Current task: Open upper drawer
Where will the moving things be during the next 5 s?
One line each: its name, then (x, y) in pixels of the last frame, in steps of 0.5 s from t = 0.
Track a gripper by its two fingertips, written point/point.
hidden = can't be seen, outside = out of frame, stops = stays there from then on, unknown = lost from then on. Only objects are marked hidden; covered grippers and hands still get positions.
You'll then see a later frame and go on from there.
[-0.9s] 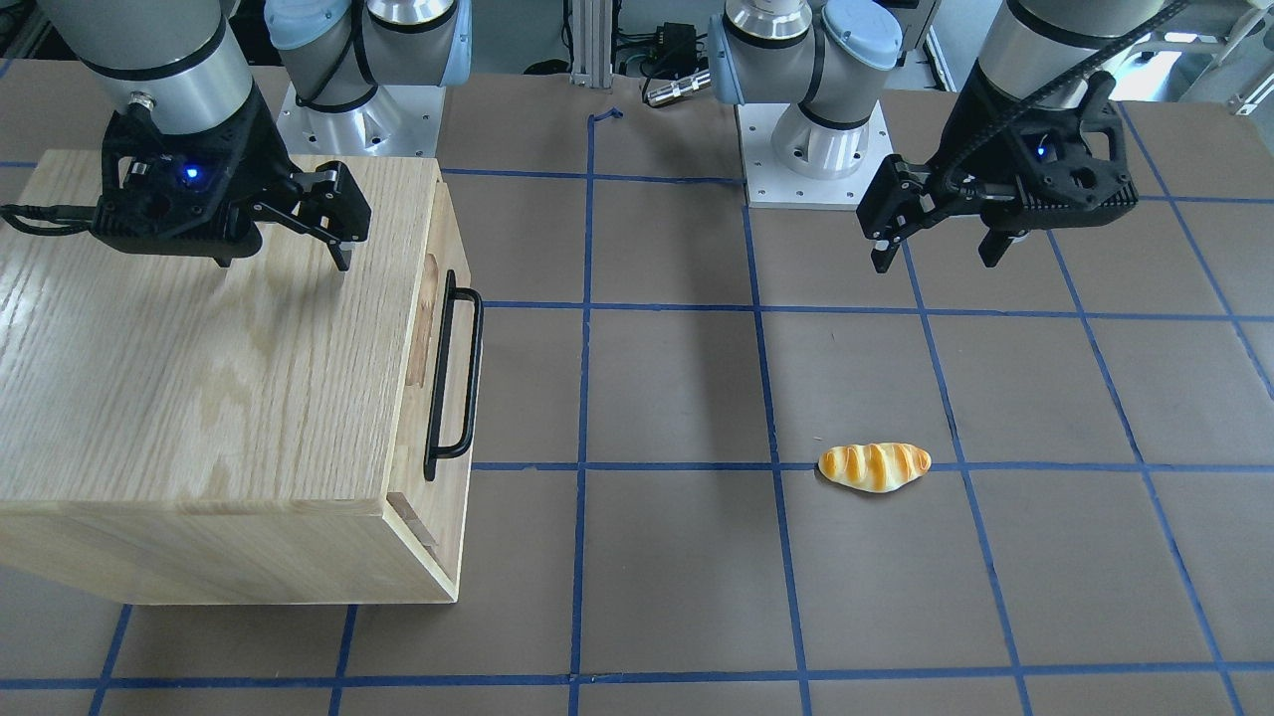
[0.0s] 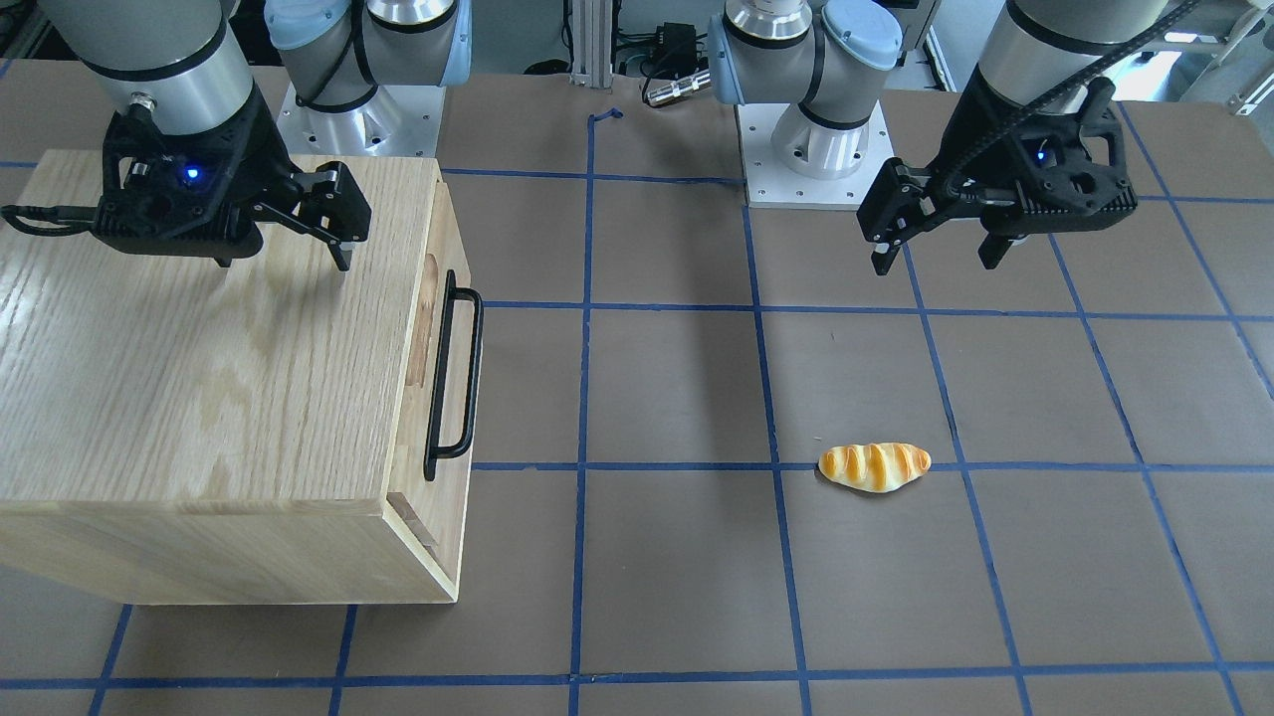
wooden drawer with black handle: (305, 368) (305, 368) (305, 368) (305, 368) (305, 368) (305, 368) (305, 368) (311, 368) (319, 368) (327, 368) (359, 368)
robot's left gripper: (987, 251)/(885, 260) (975, 262)/(874, 271) (917, 282)/(818, 292) (797, 318)/(703, 324) (667, 346)/(576, 351) (586, 351)/(496, 354) (561, 346)/(474, 348) (557, 358)/(470, 361) (557, 364)/(472, 366) (576, 373)/(490, 374) (615, 388)/(528, 388)

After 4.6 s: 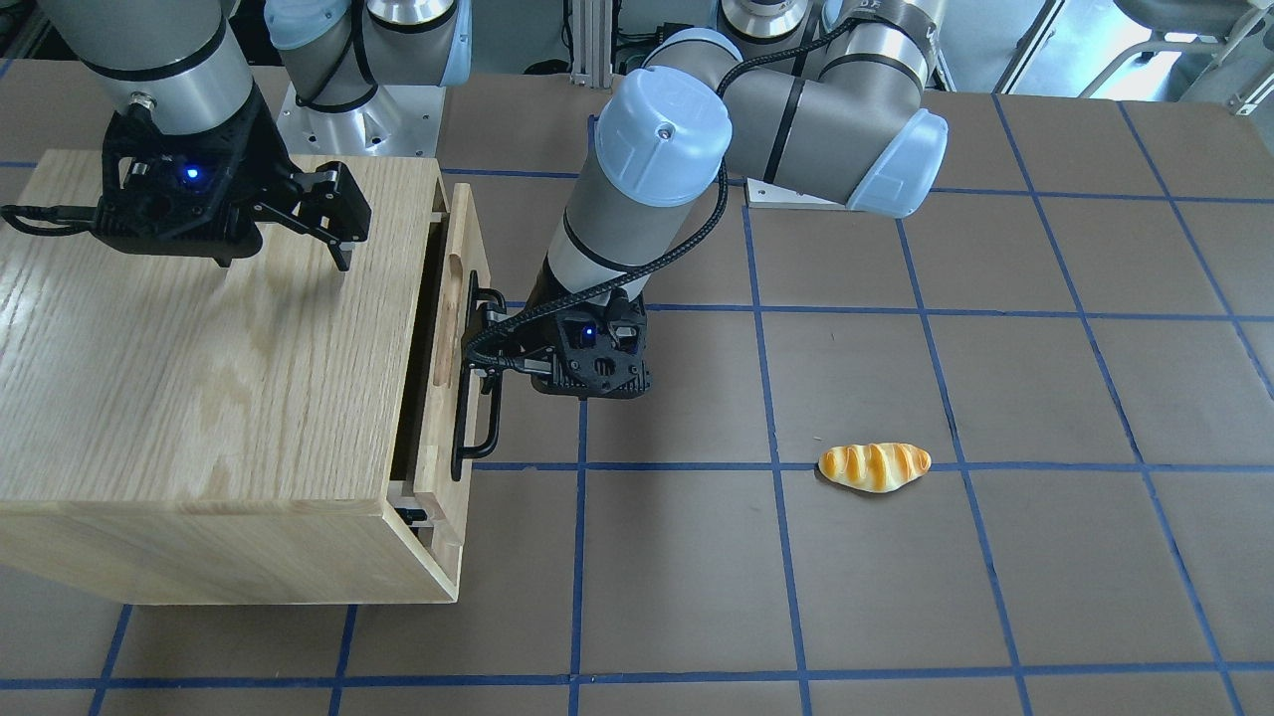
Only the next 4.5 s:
wooden drawer with black handle: (328, 368) (366, 368) (404, 368) (443, 368) (480, 368) (506, 368) (512, 368) stops
robot's left gripper: (584, 377)/(498, 377) (626, 391)/(540, 392) (682, 392)/(599, 393) (719, 382)/(635, 384) (734, 375)/(650, 378) (763, 364)/(680, 366) (831, 321)/(745, 327) (1001, 237)/(902, 252) (974, 221)/(869, 232) (951, 221)/(847, 225)

